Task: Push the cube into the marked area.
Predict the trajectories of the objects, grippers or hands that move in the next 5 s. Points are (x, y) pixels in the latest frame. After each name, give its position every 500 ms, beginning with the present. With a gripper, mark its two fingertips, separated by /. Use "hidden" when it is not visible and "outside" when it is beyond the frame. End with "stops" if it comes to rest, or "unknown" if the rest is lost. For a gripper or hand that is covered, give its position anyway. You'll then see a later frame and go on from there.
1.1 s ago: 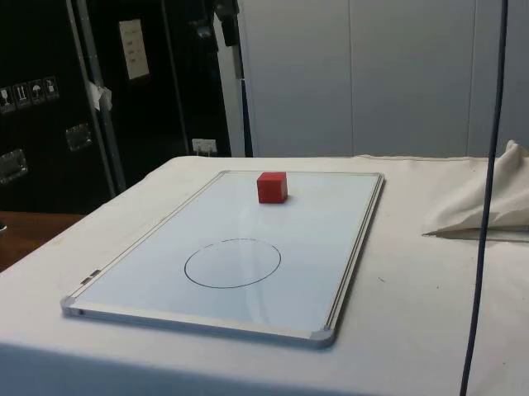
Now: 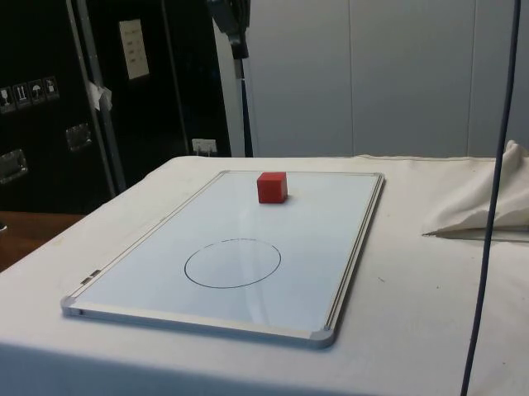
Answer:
red cube: (272, 187) (272, 187) (272, 187) (272, 187) (272, 187) (272, 187) (272, 187) (270, 189) (262, 195) (253, 202) (245, 212)
robot gripper: (240, 58)/(242, 57) (249, 77)/(252, 76) (259, 96)/(261, 95) (269, 116)/(270, 116) (275, 141)/(277, 140) (278, 161)/(280, 160) (279, 179)/(281, 177) (279, 181)/(280, 179) (267, 186)/(268, 184) (256, 193)/(258, 191) (249, 202)/(250, 201)

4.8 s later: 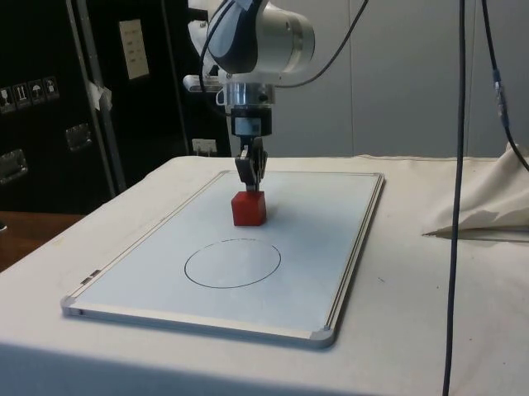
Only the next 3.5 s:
red cube: (249, 208) (240, 219) (231, 230) (223, 243) (220, 248) stops
robot gripper: (252, 199)/(254, 197) (244, 208)/(245, 206) (236, 218)/(237, 216) (228, 230)/(230, 228) (225, 229)/(227, 227) (230, 217)/(232, 216) (229, 198)/(230, 198) (226, 186)/(228, 186)

